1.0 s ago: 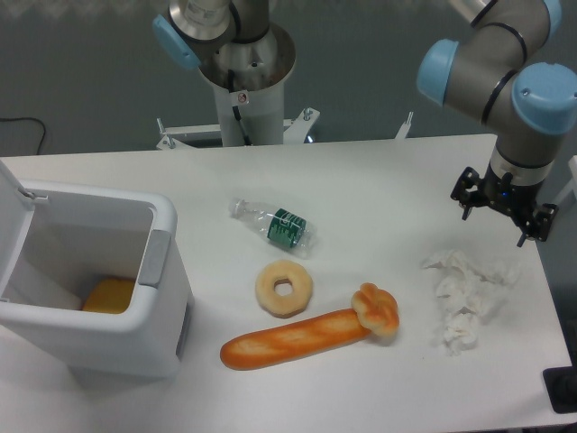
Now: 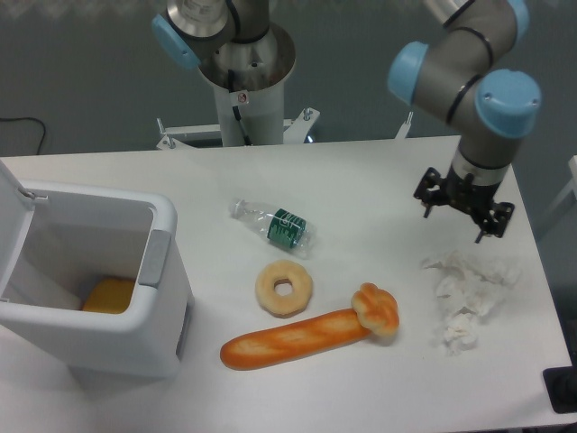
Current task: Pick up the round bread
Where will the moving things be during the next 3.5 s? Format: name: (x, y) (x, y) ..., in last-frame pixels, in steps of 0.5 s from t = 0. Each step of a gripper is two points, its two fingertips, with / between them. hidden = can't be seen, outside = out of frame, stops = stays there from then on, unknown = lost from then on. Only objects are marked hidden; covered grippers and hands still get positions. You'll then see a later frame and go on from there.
gripper: (476, 237)/(429, 214) (422, 261)/(377, 238) (388, 281)/(345, 260) (376, 290)/(343, 275) (377, 291)/(348, 279) (386, 293)/(354, 280) (385, 299)/(353, 287) (379, 296)/(379, 296)

